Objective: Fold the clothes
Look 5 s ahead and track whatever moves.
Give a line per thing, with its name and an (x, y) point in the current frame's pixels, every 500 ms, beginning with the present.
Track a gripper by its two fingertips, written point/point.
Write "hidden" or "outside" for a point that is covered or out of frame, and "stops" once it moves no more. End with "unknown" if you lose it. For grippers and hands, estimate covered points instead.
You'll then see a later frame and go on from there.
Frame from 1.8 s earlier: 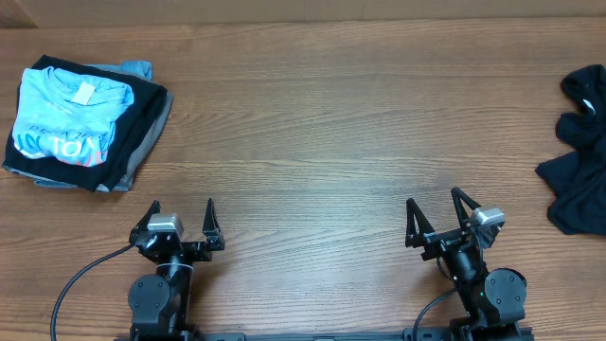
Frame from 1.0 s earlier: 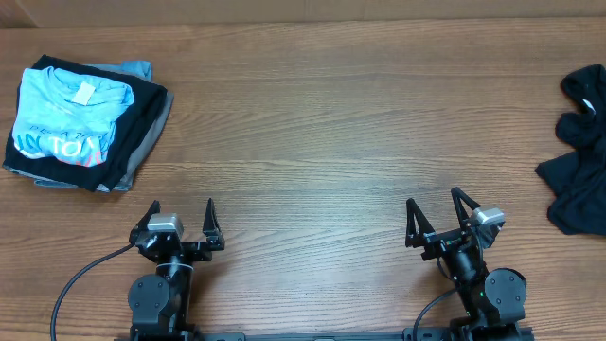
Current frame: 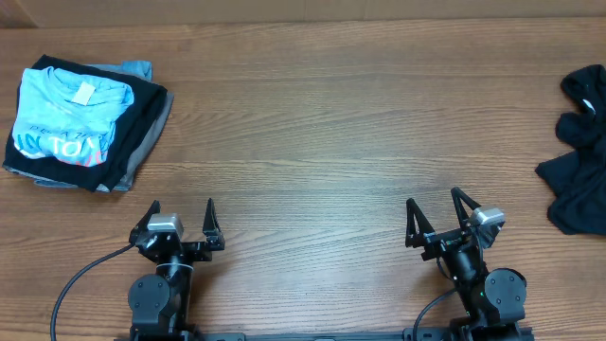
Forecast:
black t-shirt: (584, 161) (584, 161) (584, 161) (584, 161) (584, 161) (584, 161) (584, 161) (584, 161) (584, 161) (584, 161) (571, 149)
robot's right gripper: (408, 201)/(451, 190) (408, 201)/(451, 190) (408, 201)/(451, 190) (408, 201)/(451, 190) (451, 217)/(502, 204) (492, 149)/(558, 156) (511, 69)/(570, 90) (583, 99)/outside (581, 98)/outside (556, 129)/(590, 141) (557, 125)/(557, 125)

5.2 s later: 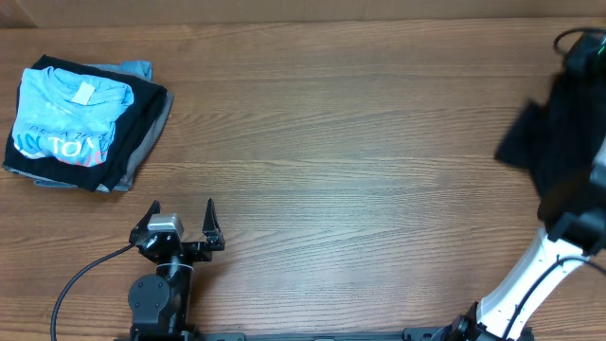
black t-shirt: (562, 140) (464, 85) (421, 119) (386, 147) (386, 147) (386, 147) (386, 147) (386, 146) (384, 145) (377, 143) (386, 147)
robot's left gripper: (159, 204)/(209, 200) (159, 204)/(209, 200) (159, 204)/(209, 200) (168, 199)/(218, 201) (193, 189)/(242, 203) (261, 165)/(290, 172) (287, 148)/(321, 175) (305, 154)/(326, 169) (304, 146)/(304, 146) (278, 159)/(280, 160) (280, 157)/(311, 174)
robot's right gripper: (577, 62)/(577, 62) (488, 3)/(488, 3) (416, 79)/(416, 79) stops

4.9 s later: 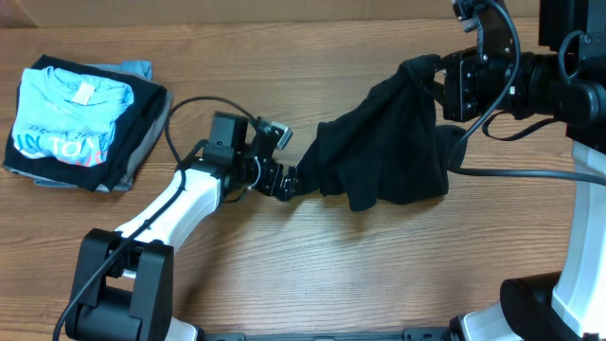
black t-shirt: (386, 147) (386, 147) (386, 147) (386, 146) (375, 139) (331, 118) (320, 141) (310, 199) (336, 208) (337, 152) (339, 155)
robot's left gripper: (273, 165)/(306, 181) (296, 153)/(322, 181) (301, 153)/(324, 183) (317, 167)/(322, 174) (286, 153)/(286, 153) (222, 85)/(222, 85) (99, 86)/(99, 86) (65, 172)/(65, 172) (129, 140)/(129, 140) (219, 20)/(236, 22) (199, 35)/(246, 39)
robot's right gripper: (417, 82)/(417, 82) (419, 81)/(419, 81) (419, 81)/(419, 81) (420, 82)/(420, 82) (429, 80)/(430, 80) (457, 88)/(457, 88) (538, 118)/(538, 118) (567, 174)/(567, 174) (565, 165)/(566, 165) (454, 13)/(471, 11) (445, 27)/(494, 28)

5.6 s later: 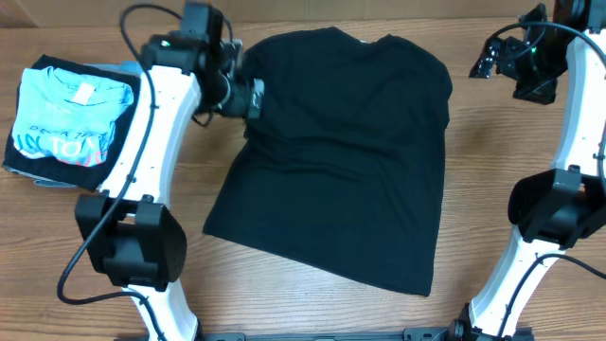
black t-shirt: (341, 159) (341, 159) (341, 159) (366, 160) (391, 162) (396, 162) (398, 163) (403, 163) (425, 155) (451, 144) (451, 144)
robot's left gripper: (216, 112)/(261, 113) (218, 151)/(262, 150) (218, 174)/(262, 170) (222, 174)/(265, 170) (225, 168)/(267, 164) (225, 163)/(267, 160) (225, 163)/(267, 160) (225, 163)/(267, 160) (225, 163)/(267, 160) (225, 163)/(267, 160) (264, 136)/(301, 129)
robot's right gripper: (470, 79)/(512, 96) (434, 163)/(434, 163) (424, 202)/(425, 202) (448, 215)/(448, 215) (516, 184)/(520, 186) (458, 118)/(458, 118) (367, 190)/(368, 190) (381, 230)/(381, 230) (447, 220)/(447, 220) (484, 160)/(501, 170) (461, 159)/(482, 171)

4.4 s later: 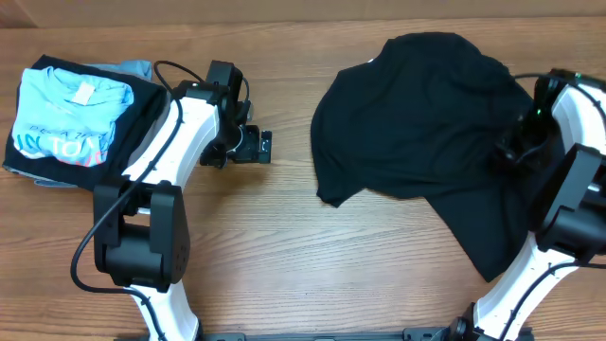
robot's left gripper: (225, 163)/(267, 160) (247, 136)/(285, 132) (332, 178)/(375, 177) (290, 178)/(331, 172) (308, 185)/(332, 182) (314, 174)/(314, 174) (289, 135)/(289, 135) (287, 135)/(289, 135) (264, 121)/(264, 121) stops
robot's right gripper: (489, 167)/(505, 177) (469, 160)/(489, 173) (444, 168)/(466, 178) (446, 171)/(468, 181) (457, 176)/(476, 184) (465, 177)/(482, 184) (432, 237)/(461, 246) (415, 271)/(448, 284) (413, 264)/(450, 279) (401, 270)/(439, 285) (395, 268)/(430, 282)

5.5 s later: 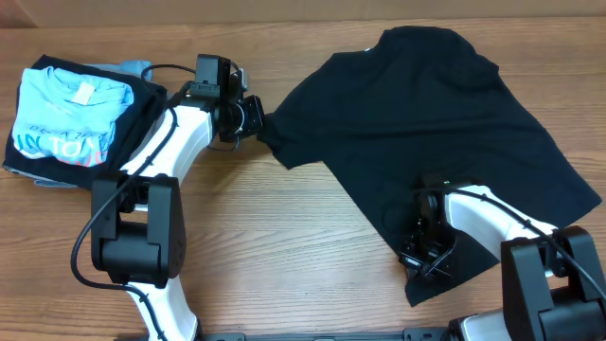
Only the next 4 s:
black t-shirt: (442, 149) (422, 125) (354, 98) (284, 108) (303, 192) (287, 214) (310, 186) (321, 194) (318, 244)
robot's left gripper: (264, 123)/(264, 123) (250, 81)/(250, 81) outside outside outside (33, 31)/(33, 31) outside outside (72, 143)/(72, 143)
robot's right gripper: (412, 281)/(412, 281) (430, 198)/(430, 198) (499, 99)/(499, 99) (546, 73)/(546, 73) outside (601, 99)/(601, 99) (594, 89)/(594, 89) outside (574, 156)/(574, 156)

